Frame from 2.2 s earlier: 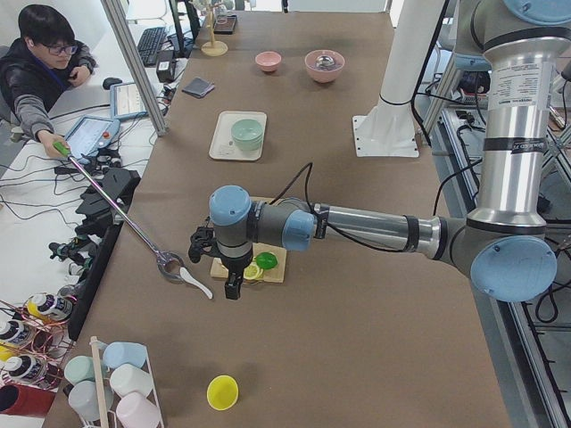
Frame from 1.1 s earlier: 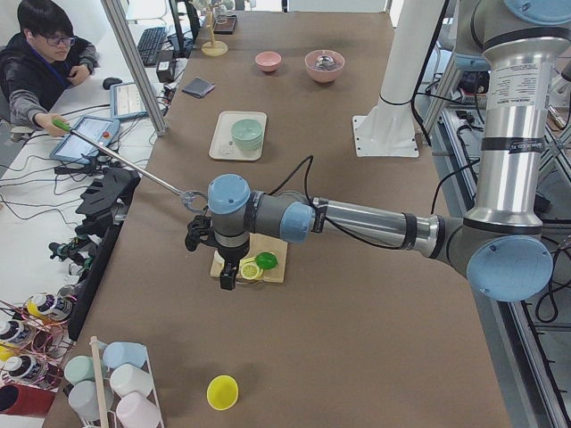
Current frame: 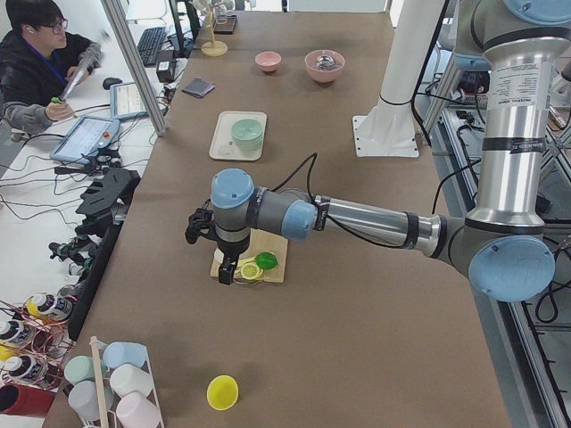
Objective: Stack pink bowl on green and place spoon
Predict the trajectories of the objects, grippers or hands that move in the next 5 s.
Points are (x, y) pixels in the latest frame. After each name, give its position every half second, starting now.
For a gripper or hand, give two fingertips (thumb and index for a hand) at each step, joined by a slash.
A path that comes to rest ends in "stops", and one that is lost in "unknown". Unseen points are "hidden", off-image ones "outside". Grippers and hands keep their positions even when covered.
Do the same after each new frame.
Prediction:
small pink bowl: (268, 62) (268, 62) (268, 62) (268, 62) (268, 62) (268, 62) (268, 62) (266, 61) (262, 59) (251, 60) (242, 70)
reacher tool with green handle: (80, 73) (96, 63) (112, 53) (123, 45) stops
hand on the left: (65, 102)/(73, 111) (76, 90)/(83, 97) (86, 78)/(94, 83) (94, 70)/(102, 73) (96, 70)/(104, 74) (87, 64)/(93, 70) stops
hand on the right: (69, 73)/(67, 79) (66, 74)/(65, 80) (64, 76)/(62, 81) (64, 76)/(62, 82) (67, 74)/(66, 80) (73, 71)/(76, 82) (75, 69)/(78, 80) (75, 68)/(79, 78) outside outside outside
robot's left gripper: (229, 281)/(239, 253) (223, 272)/(235, 244) (192, 242)/(212, 220) (180, 231)/(201, 208) (191, 227)/(210, 206) (193, 228)/(212, 207) (194, 228)/(213, 207) stops
robot's right gripper: (285, 14)/(284, 6) (279, 11)/(277, 3) (265, 4)/outside (262, 12)/(259, 4) (263, 30)/(262, 21) (262, 50)/(263, 42) (266, 58)/(267, 52) (268, 58)/(268, 56) (265, 56)/(265, 55) (250, 54)/(250, 54) (242, 65)/(242, 64)

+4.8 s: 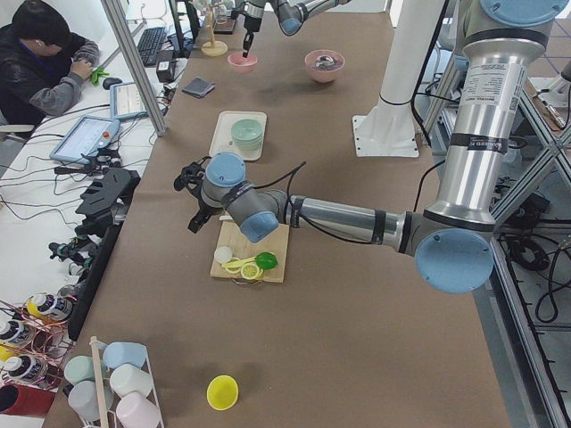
small pink bowl: (242, 62) (243, 80) (244, 99) (245, 114) (245, 124) (246, 126) stops
robot's left gripper: (197, 228)/(216, 207) (200, 227)/(217, 206) (200, 227)/(218, 206) (201, 227)/(218, 206) (201, 227)/(219, 206) (201, 227)/(219, 206) (201, 227)/(219, 206) (201, 227)/(219, 206) (203, 230)/(220, 209) (214, 226)/(225, 206) (221, 223)/(231, 206)
robot's right gripper: (244, 58)/(244, 58) (244, 73)/(244, 73) (251, 92)/(251, 92) (249, 109)/(250, 109) (251, 114)/(251, 114) (250, 118)/(251, 118) (252, 121)/(253, 120) (250, 121)/(252, 118) (244, 111)/(251, 102) (243, 85)/(246, 75) (240, 54)/(240, 45)

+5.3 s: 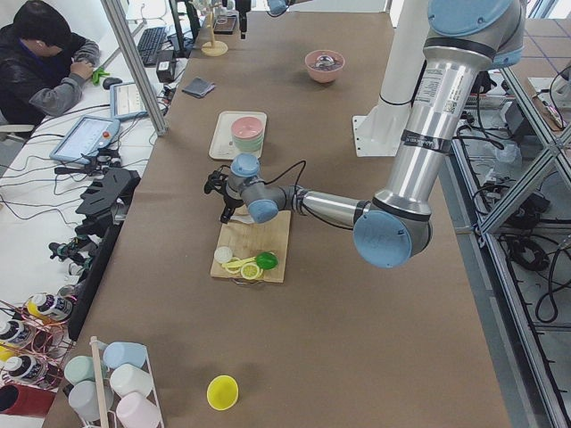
white spoon: (236, 220) (238, 221) (240, 197) (241, 171) (242, 148) (240, 136) (237, 124) (236, 116) (237, 121) (239, 126) (239, 128)
robot's left gripper: (224, 223)/(232, 209) (228, 222)/(231, 216) (228, 217)/(230, 213) (228, 190)/(230, 186) (233, 141)/(235, 137) (241, 116)/(242, 113) (232, 110)/(234, 107) (229, 117)/(231, 114) (234, 126)/(235, 123) (232, 129)/(240, 116) (218, 145)/(228, 127)
robot's right gripper: (242, 40)/(241, 32) (245, 34)/(243, 26) (245, 34)/(244, 25) (250, 35)/(249, 26) (252, 32)/(251, 23) (255, 28)/(254, 19) (254, 27)/(254, 18) (254, 26)/(253, 18) (254, 26)/(253, 18) (254, 25)/(253, 17) (258, 21)/(258, 13)

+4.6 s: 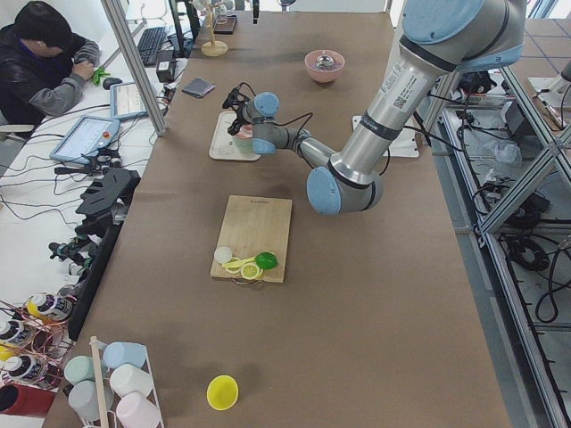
robot's left gripper: (229, 130)/(240, 115) (213, 155)/(223, 135) (194, 204)/(206, 181) (172, 261)/(188, 236) (204, 313)/(217, 284) (235, 316)/(244, 286) (241, 311)/(253, 283) (243, 305)/(255, 277) (241, 301)/(254, 274) stops
robot's right gripper: (255, 25)/(254, 16) (260, 19)/(260, 11) (267, 14)/(267, 5) (271, 12)/(271, 4) (277, 13)/(277, 5) (280, 13)/(280, 4) (281, 13)/(281, 5) (284, 13)/(283, 5) (285, 13)/(285, 6) stops

